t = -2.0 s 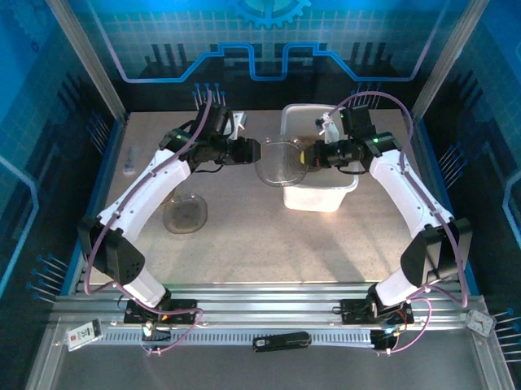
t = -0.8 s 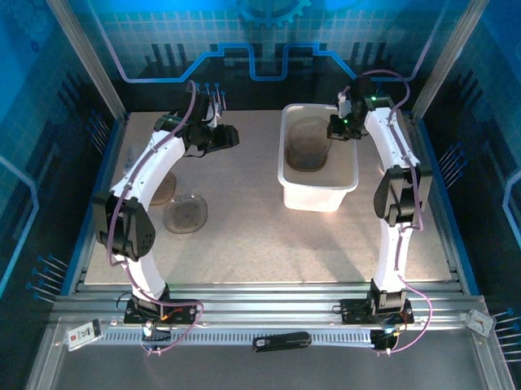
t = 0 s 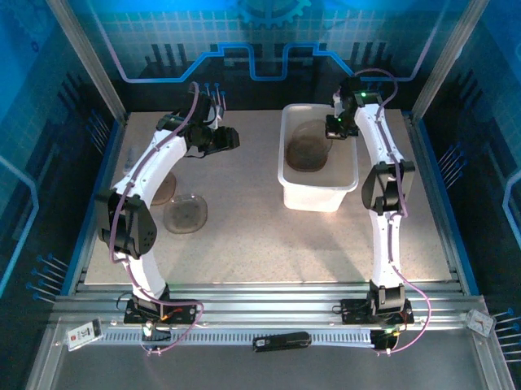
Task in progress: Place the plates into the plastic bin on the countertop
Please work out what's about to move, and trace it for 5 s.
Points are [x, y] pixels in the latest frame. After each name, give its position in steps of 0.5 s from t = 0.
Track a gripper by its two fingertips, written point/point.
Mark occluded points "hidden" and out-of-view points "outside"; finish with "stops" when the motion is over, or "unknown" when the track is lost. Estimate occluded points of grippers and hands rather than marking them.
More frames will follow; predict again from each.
clear gray plate: [311, 141] [309, 147] [309, 150] stops
clear gray plate: [185, 214] [185, 214] [185, 214] [185, 214] [185, 214] [185, 214] [185, 214] [185, 214] [186, 213] [192, 210] [202, 206]
robot's left gripper: [222, 147]/[236, 144] [222, 147]/[236, 144] [222, 148]/[236, 144] [216, 152]/[230, 149] [183, 183]/[198, 177] [167, 200]/[185, 192] [161, 210]/[179, 202] [158, 214]/[175, 208] [163, 220]/[176, 215] [173, 218]/[177, 217] [182, 211]/[183, 211]
robot's right gripper: [329, 138]/[330, 138] [323, 144]/[324, 144] [319, 142]/[329, 143] [318, 146]/[331, 147] [319, 130]/[333, 129] [312, 131]/[327, 129] [310, 134]/[326, 131] [314, 156]/[330, 151] [313, 155]/[329, 151] [317, 156]/[333, 153] [318, 158]/[335, 155]

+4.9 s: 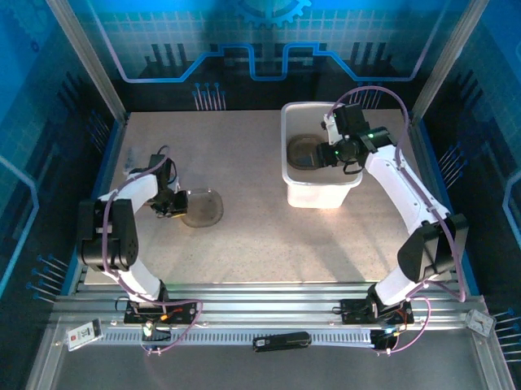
clear gray plate: [201, 208] [207, 189] [227, 162] [250, 148] [259, 145] [272, 143] [290, 140] [309, 137] stops
robot's left gripper: [181, 214]/[183, 213] [184, 200]/[185, 200] [206, 162]/[206, 162] [231, 154]/[231, 154] [241, 149]/[241, 149] [240, 147]/[246, 147] [226, 133]/[240, 131] [202, 135]/[217, 132] [201, 140]/[215, 137] [202, 146]/[216, 143] [200, 148]/[215, 145]
robot's right gripper: [318, 159]/[334, 155] [313, 156]/[330, 154] [297, 147]/[311, 147] [286, 141]/[297, 141] [285, 143]/[292, 144] [288, 144]/[289, 144] [305, 134]/[305, 134] [332, 132]/[333, 132] [334, 137]/[335, 137] [329, 134]/[329, 134] [327, 135]/[329, 135]

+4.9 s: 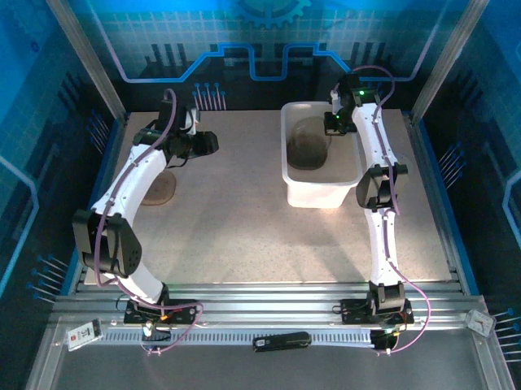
clear gray plate: [311, 139] [309, 143] [306, 147] stops
clear brown plate: [155, 188] [155, 188] [155, 188] [155, 188] [155, 188] [155, 188] [157, 187] [160, 187] [162, 186] [174, 185] [190, 173]
robot's left gripper: [200, 148]/[215, 145] [200, 149]/[215, 146] [200, 153]/[214, 150] [192, 158]/[206, 154] [158, 169]/[173, 162] [131, 182]/[147, 174] [129, 188]/[144, 182] [136, 189]/[150, 184] [141, 189]/[150, 186] [155, 189]/[156, 188] [171, 179]/[171, 179]
robot's right gripper: [327, 134]/[329, 134] [326, 135]/[329, 135] [319, 143]/[323, 143] [314, 141]/[329, 141] [315, 131]/[332, 131] [323, 131]/[342, 129] [329, 146]/[348, 144] [327, 150]/[345, 148] [325, 148]/[344, 146] [324, 149]/[342, 148] [313, 149]/[330, 147]

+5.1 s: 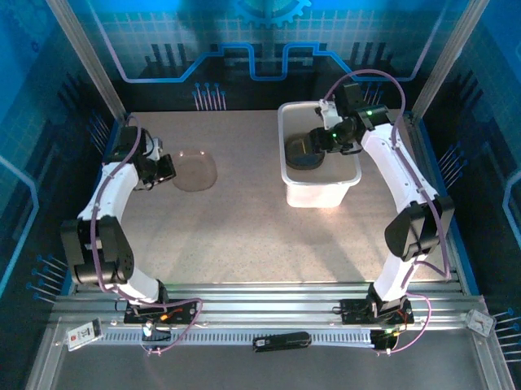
clear brown plate: [194, 170] [233, 147] [256, 137] [268, 135] [279, 130] [301, 132] [316, 138] [311, 138] [308, 140] [306, 145] [305, 148]
robot's left gripper: [173, 174]/[173, 174] [210, 142]/[210, 142] [237, 138]/[237, 138] [245, 136]/[245, 136] [239, 130]/[253, 128] [211, 121]/[227, 117] [204, 142]/[219, 138] [204, 147]/[220, 143] stops
robot's right gripper: [308, 148]/[324, 147] [287, 143]/[300, 141] [282, 143]/[292, 144] [286, 144]/[290, 144] [297, 139]/[298, 139] [334, 138]/[335, 138] [335, 143]/[335, 143] [325, 142]/[326, 142] [323, 142]/[324, 142] [318, 145]/[321, 145] [313, 141]/[328, 143]

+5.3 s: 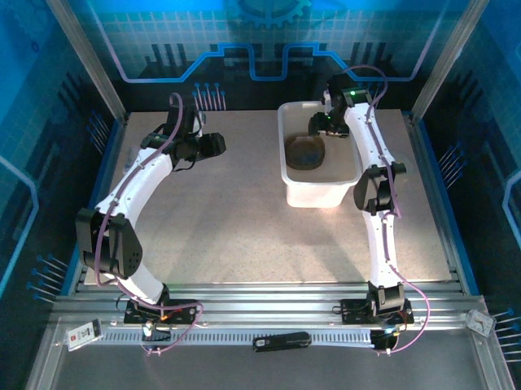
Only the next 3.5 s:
white plastic bin: [318, 154] [318, 154] [318, 154] [318, 154] [317, 152] [312, 150] [308, 147] [308, 147]
robot's left gripper: [206, 150]/[221, 146] [206, 151]/[222, 146] [206, 154]/[221, 151] [200, 160]/[216, 158] [173, 174]/[202, 171] [164, 189]/[192, 187] [170, 185]/[197, 184] [170, 181]/[197, 180]
robot's right gripper: [313, 134]/[330, 136] [310, 122]/[329, 121] [318, 125]/[338, 123] [327, 140]/[350, 134] [368, 189]/[401, 190] [354, 196]/[382, 198] [338, 187]/[366, 184] [328, 195]/[354, 185]

